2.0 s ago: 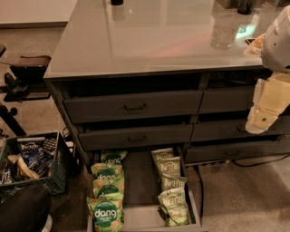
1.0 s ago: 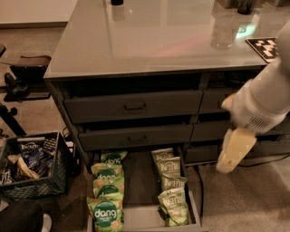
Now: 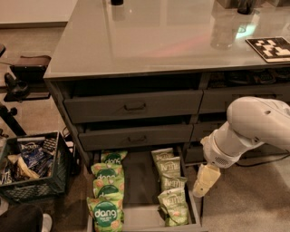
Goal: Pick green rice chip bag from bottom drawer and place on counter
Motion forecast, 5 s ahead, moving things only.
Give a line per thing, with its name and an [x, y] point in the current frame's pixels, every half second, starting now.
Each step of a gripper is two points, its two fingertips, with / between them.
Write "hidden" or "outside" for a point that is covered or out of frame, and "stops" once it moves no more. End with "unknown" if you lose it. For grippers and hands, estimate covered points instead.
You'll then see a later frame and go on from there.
robot gripper: [197, 195]/[202, 141] [183, 197]/[188, 150] [169, 199]/[175, 159] [159, 198]/[169, 160] [155, 197]/[165, 161] [146, 205]/[153, 168] [140, 213]/[143, 174] [136, 214]/[140, 176] [133, 214]/[136, 177] [130, 216]/[133, 179] [127, 218]/[129, 182]

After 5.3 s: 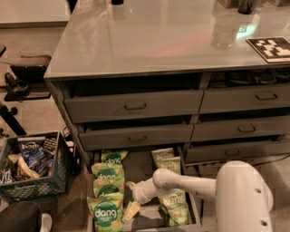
green Dang rice chip bag: [106, 213] [106, 213] [106, 213] [105, 214] [103, 214] [102, 214] [102, 215] [102, 216] [103, 216] [105, 213] [113, 206]
robot gripper: [125, 219]/[127, 184] [121, 219]/[123, 187] [117, 215]/[120, 192] [115, 217]/[118, 193] [112, 224]/[114, 194] [109, 224]/[111, 196] [106, 222]/[108, 205] [105, 220]/[107, 213] [106, 219]/[107, 213] [108, 217]/[109, 213] [117, 210]/[118, 206]

